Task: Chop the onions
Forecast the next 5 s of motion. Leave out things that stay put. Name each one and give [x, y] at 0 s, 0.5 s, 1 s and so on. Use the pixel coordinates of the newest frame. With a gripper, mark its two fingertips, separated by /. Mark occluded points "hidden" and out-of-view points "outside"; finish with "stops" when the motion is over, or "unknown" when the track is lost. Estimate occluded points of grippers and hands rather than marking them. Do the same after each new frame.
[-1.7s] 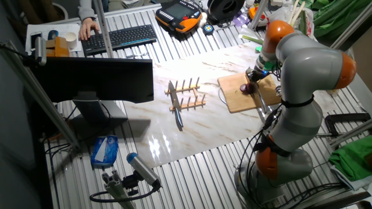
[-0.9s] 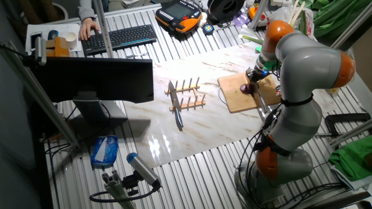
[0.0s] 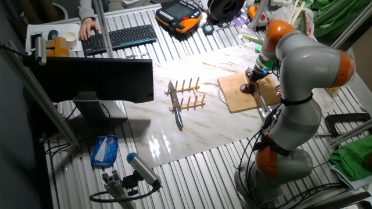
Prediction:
robot gripper: [251, 81]/[253, 81] [251, 80]/[253, 80] [251, 80]/[253, 80] [250, 81]/[252, 80] [251, 80]/[253, 79] [252, 79]/[255, 78] [254, 78]/[256, 77] stops

